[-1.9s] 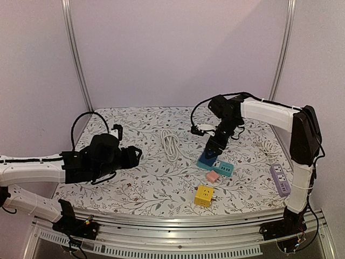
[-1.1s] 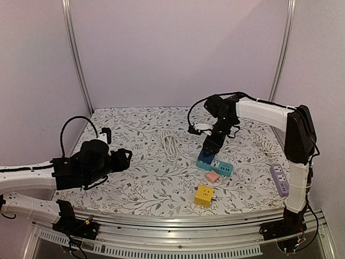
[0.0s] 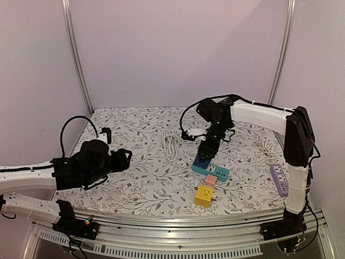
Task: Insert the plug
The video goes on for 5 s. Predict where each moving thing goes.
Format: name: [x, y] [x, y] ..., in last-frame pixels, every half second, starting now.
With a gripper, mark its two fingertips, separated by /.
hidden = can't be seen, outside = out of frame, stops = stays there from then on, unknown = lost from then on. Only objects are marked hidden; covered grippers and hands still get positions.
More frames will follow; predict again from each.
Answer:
robot's left gripper: [119, 155]/[131, 153] [120, 156]/[132, 154] [118, 156]/[130, 154] [118, 156]/[130, 154] [117, 156]/[129, 154] [113, 156]/[125, 153] [112, 157]/[124, 154] [114, 152]/[127, 151] [113, 150]/[131, 149] [109, 149]/[130, 147] [137, 153]/[158, 158]
robot's right gripper: [201, 161]/[204, 152] [200, 162]/[204, 153] [198, 161]/[204, 153] [196, 162]/[203, 153] [197, 163]/[204, 153] [196, 166]/[202, 156] [196, 165]/[202, 155] [194, 165]/[204, 153] [194, 156]/[207, 141] [192, 139]/[207, 126] [210, 141]/[228, 131]

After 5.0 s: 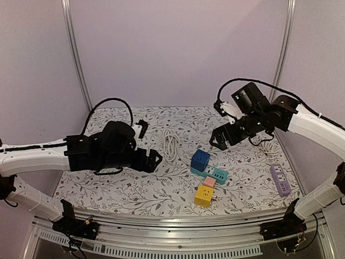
pink plug: [209, 182] [209, 182] [209, 182] hidden hidden hidden [204, 182] hidden [208, 170] [221, 168] [246, 168]
yellow cube adapter: [204, 196] [204, 196] [204, 196] [203, 197] [202, 199] [201, 200] [201, 200] [199, 202] [197, 203] stops
robot's left gripper: [141, 153]/[161, 159] [188, 161]/[207, 169] [204, 173]/[220, 181] [203, 180]/[215, 187] [204, 182]/[212, 187] [201, 182]/[213, 189] [204, 180]/[213, 185] [201, 181]/[209, 186] [200, 170]/[207, 178] [208, 164]/[212, 176] [197, 161]/[203, 180]
robot's right gripper: [211, 142]/[230, 133] [231, 147]/[253, 144] [241, 147]/[264, 149] [242, 149]/[265, 150] [242, 149]/[265, 150] [239, 151]/[263, 151] [240, 151]/[264, 152] [240, 151]/[263, 152] [224, 147]/[241, 150] [214, 156]/[223, 160] [222, 151]/[238, 157]

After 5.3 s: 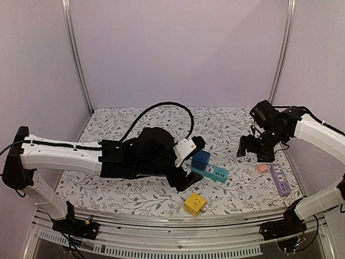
pink plug: [262, 168] [262, 168] [262, 168] [265, 172] [266, 171] [266, 169] [265, 170] [264, 170] [259, 172] [251, 163] [236, 143]
robot's left gripper: [189, 157]/[202, 177] [178, 154]/[193, 174] [172, 156]/[189, 175] [168, 159]/[185, 177] [171, 163]/[187, 181] [178, 164]/[193, 183] [179, 164]/[195, 183] [180, 165]/[196, 185] [182, 166]/[198, 185] [182, 164]/[199, 185] [182, 144]/[205, 159]
robot's right gripper: [238, 155]/[258, 160] [251, 154]/[268, 164] [258, 156]/[269, 167] [261, 170]/[269, 180] [260, 157]/[271, 170] [256, 156]/[272, 163] [257, 163]/[270, 165] [259, 166]/[269, 167] [252, 170]/[263, 171] [251, 173]/[259, 174] [234, 127]/[240, 135]

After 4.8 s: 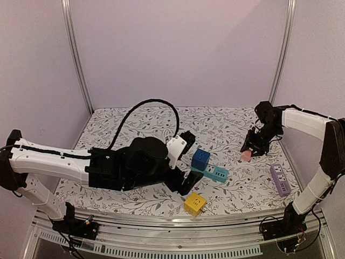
pink plug: [246, 155] [224, 129] [214, 122] [213, 113] [211, 111] [210, 110] [209, 109] [209, 111] [191, 119] [157, 125] [134, 131]
robot's left gripper: [182, 157]/[202, 175] [195, 128]/[221, 141] [196, 120]/[220, 127] [191, 114]/[210, 116] [199, 110]/[216, 112] [199, 111]/[213, 112] [198, 109]/[211, 111] [204, 110]/[211, 111] [189, 122]/[196, 124] [148, 129]/[154, 133] [126, 134]/[131, 137]
robot's right gripper: [242, 152]/[249, 156] [221, 122]/[225, 132] [212, 116]/[214, 127] [211, 104]/[213, 117] [209, 104]/[211, 116] [208, 101]/[211, 113] [206, 102]/[209, 114] [206, 102]/[209, 114] [220, 92]/[229, 116] [219, 146]/[235, 149] [202, 153]/[212, 155]

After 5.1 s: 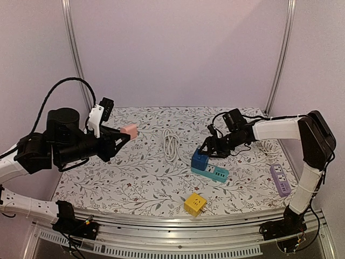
blue cube adapter: [201, 159] [178, 171] [152, 176] [152, 176] [153, 176] [153, 176] [153, 176] [153, 176] [153, 176] hidden hidden
teal power strip: [210, 172] [183, 187] [151, 195] stops
pink plug: [129, 132] [135, 137] [144, 143] [143, 172] [147, 185] [151, 187] stops
yellow cube adapter: [195, 205] [192, 208] [183, 220] stops
robot's left gripper: [124, 134]/[129, 137] [133, 138]/[138, 142] [139, 142]/[143, 148] [133, 172]/[138, 175] [144, 184]/[150, 186] [147, 184]/[153, 186] [148, 187]/[154, 188] [149, 188]/[155, 190] stops
robot's right gripper: [198, 153]/[208, 156] [172, 172]/[180, 175] [165, 174]/[174, 176] [187, 154]/[199, 156] [207, 169]/[220, 169] [211, 174]/[224, 174] [212, 176]/[225, 175] stops

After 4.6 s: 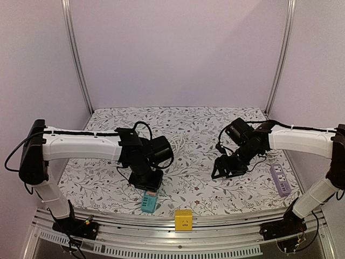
robot's left gripper: [149, 190]/[156, 192] [149, 189]/[155, 190] [149, 189]/[155, 190] [149, 190]/[155, 191] [149, 189]/[156, 190] [138, 182]/[160, 188] [136, 165]/[160, 170] [117, 143]/[141, 150] [114, 143]/[137, 152] [111, 144]/[134, 152] [108, 141]/[131, 148]
robot's right gripper: [212, 177]/[226, 177] [212, 178]/[226, 178] [212, 180]/[226, 179] [210, 180]/[224, 179] [207, 175]/[221, 174] [203, 173]/[219, 171] [190, 182]/[210, 178] [169, 206]/[193, 199] [170, 223]/[195, 214] [171, 224]/[192, 217] [175, 221]/[192, 215]

